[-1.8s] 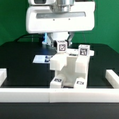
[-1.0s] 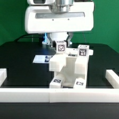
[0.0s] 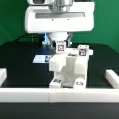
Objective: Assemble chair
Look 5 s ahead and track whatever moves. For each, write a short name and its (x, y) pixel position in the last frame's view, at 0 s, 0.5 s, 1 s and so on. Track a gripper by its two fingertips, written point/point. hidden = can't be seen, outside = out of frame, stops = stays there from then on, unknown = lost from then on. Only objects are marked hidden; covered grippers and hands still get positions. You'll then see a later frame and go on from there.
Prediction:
white tagged cube nut: (61, 47) (60, 47) (59, 47) (59, 47) (59, 47) (59, 47) (59, 47) (58, 47) (60, 47) (60, 47) (58, 48)
white chair assembly: (70, 68) (70, 68) (69, 68) (69, 68) (69, 68) (69, 68) (69, 68) (69, 68) (69, 68) (68, 68) (67, 68)
gripper: (55, 47)/(64, 46) (56, 46)/(65, 47) (57, 46)/(65, 47) (58, 46)/(65, 47) (54, 45)/(69, 48) (50, 46)/(70, 47) (49, 47)/(70, 46) (49, 47)/(68, 45) (52, 47)/(64, 46) (53, 47)/(62, 46) (53, 47)/(62, 47)

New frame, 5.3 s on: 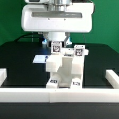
gripper: (52, 47)/(61, 47) (52, 47)/(61, 48) (54, 47)/(61, 48) (54, 47)/(60, 48) (50, 46)/(66, 48) (47, 47)/(67, 48) (45, 47)/(67, 47) (44, 47)/(65, 47) (50, 47)/(59, 47) (50, 47)/(59, 47) (51, 47)/(60, 48)

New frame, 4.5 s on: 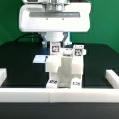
white chair assembly: (66, 68) (66, 68) (66, 68) (66, 68) (66, 68) (66, 68) (66, 68) (66, 68) (66, 68) (68, 68) (68, 68)
gripper: (50, 47)/(59, 47) (51, 47)/(60, 48) (53, 47)/(59, 48) (54, 47)/(59, 48) (49, 46)/(65, 48) (46, 47)/(66, 48) (44, 47)/(65, 47) (48, 47)/(60, 47) (50, 47)/(59, 47) (54, 47)/(62, 48) (55, 47)/(61, 48)

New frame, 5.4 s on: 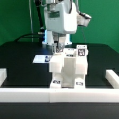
gripper: (58, 47)/(60, 48) (54, 46)/(65, 48) (51, 47)/(69, 48) (49, 47)/(70, 47) (48, 48)/(69, 47) (54, 47)/(63, 47) (54, 47)/(63, 48) (56, 47)/(63, 48) (58, 47)/(63, 48) (56, 46)/(67, 49) (50, 47)/(69, 48)

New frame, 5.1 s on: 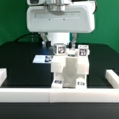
gripper: (50, 47)/(70, 48) (48, 48)/(70, 48) (51, 47)/(68, 47) (55, 47)/(64, 47) (56, 47)/(64, 48) (58, 47)/(63, 48) (59, 47)/(63, 48) (55, 47)/(70, 49) (52, 47)/(72, 48) (50, 48)/(71, 48) (49, 49)/(70, 48)

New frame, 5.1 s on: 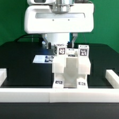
gripper: (51, 48)/(68, 48) (55, 48)/(64, 48) (57, 48)/(66, 49) (60, 48)/(66, 49) (61, 48)/(66, 49) (56, 47)/(72, 50) (53, 48)/(74, 49) (52, 48)/(73, 49) (51, 49)/(71, 48) (57, 49)/(66, 48) (57, 48)/(67, 49)

